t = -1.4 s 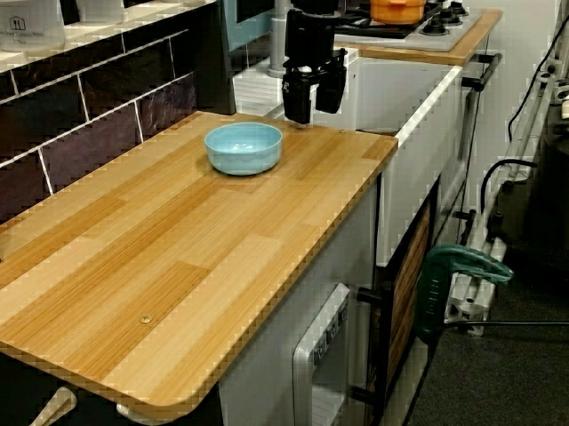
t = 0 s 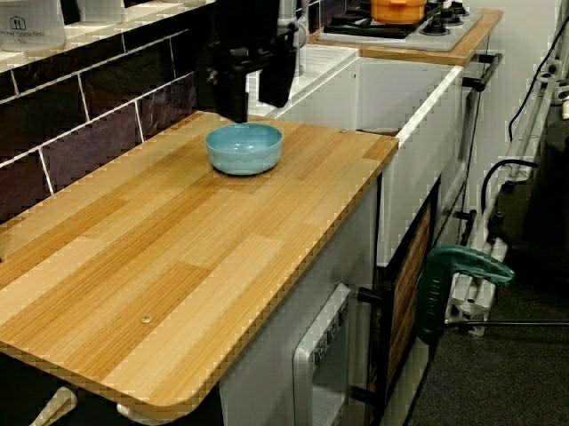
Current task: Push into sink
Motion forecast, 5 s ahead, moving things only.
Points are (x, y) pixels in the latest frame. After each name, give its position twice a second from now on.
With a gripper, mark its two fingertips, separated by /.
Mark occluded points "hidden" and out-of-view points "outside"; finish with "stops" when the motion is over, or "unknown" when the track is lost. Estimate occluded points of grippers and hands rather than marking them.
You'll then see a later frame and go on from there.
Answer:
light blue bowl: (244, 148) (244, 148) (257, 142) (292, 126) hidden hidden hidden hidden hidden hidden hidden
black robot gripper: (236, 121)/(273, 106) (182, 158)/(223, 143) (170, 178)/(212, 162) (222, 170)/(256, 154) (249, 151)/(280, 136) (270, 128)/(299, 116) (284, 114)/(311, 104) (287, 113)/(314, 103) (290, 112)/(317, 103) stops

